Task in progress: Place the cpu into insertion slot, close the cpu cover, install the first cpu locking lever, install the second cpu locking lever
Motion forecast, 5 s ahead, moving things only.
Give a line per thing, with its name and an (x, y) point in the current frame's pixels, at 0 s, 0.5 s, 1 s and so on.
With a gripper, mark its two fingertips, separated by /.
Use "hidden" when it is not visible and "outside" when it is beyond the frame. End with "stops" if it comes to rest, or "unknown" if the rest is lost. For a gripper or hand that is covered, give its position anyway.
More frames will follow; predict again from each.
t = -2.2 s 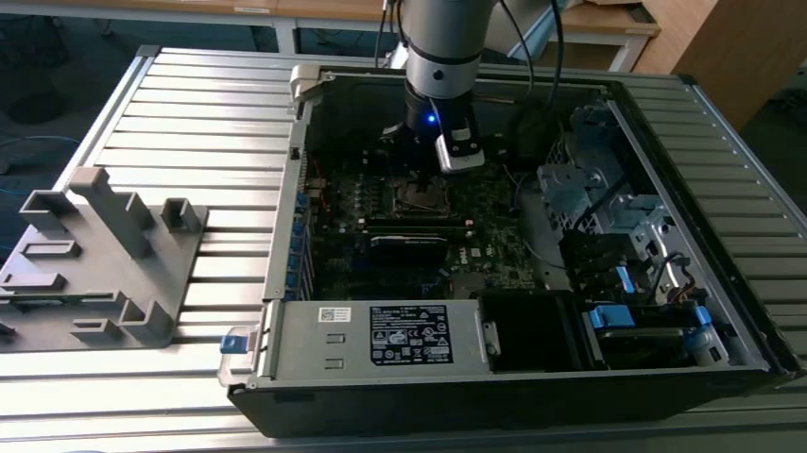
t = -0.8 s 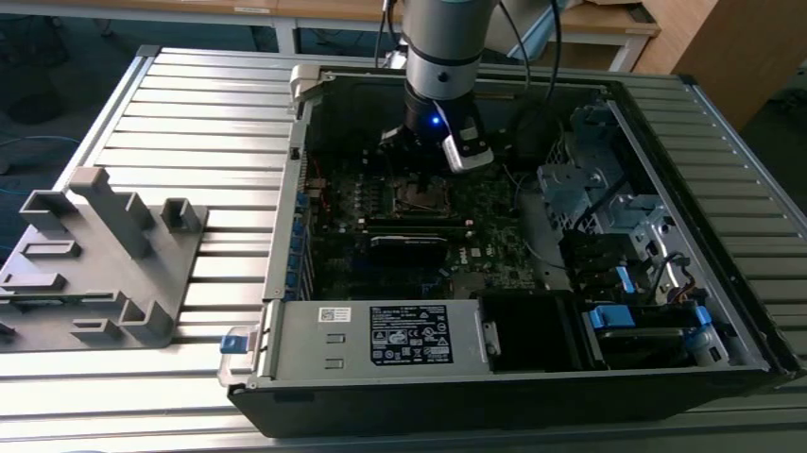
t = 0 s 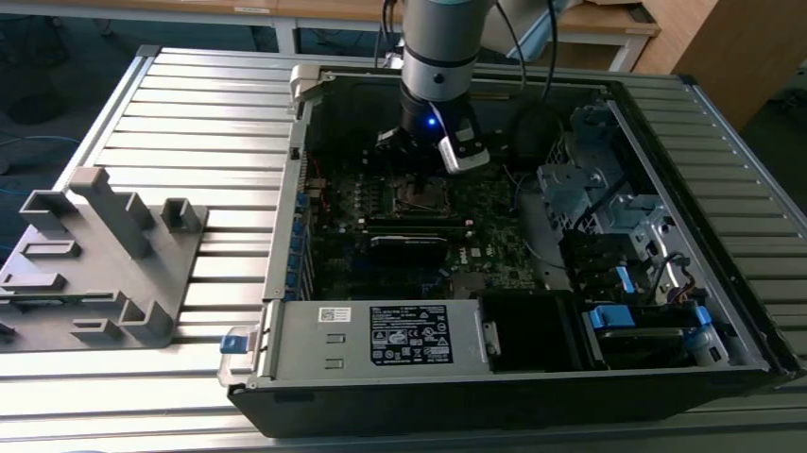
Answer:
gripper: (423, 189)/(423, 189) (419, 189)/(419, 189) (413, 190)/(413, 190) (409, 190)/(408, 190) stops

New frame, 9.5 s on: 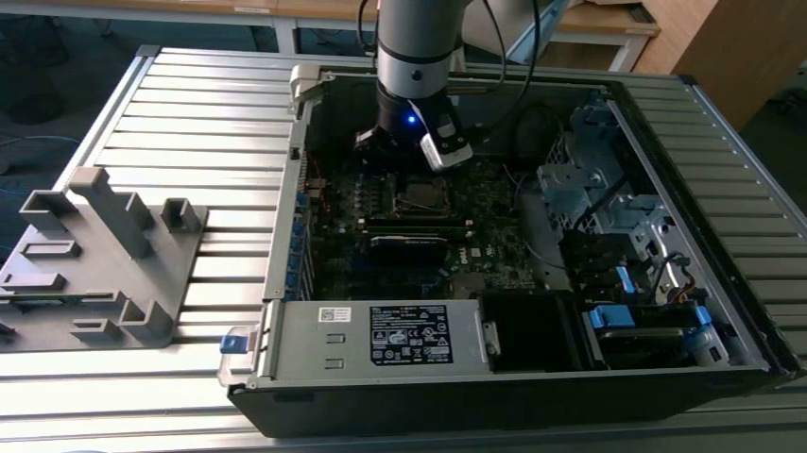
gripper: (406, 189)/(405, 189) (409, 189)/(408, 189) (416, 189)/(415, 189) (424, 188)/(423, 188) stops

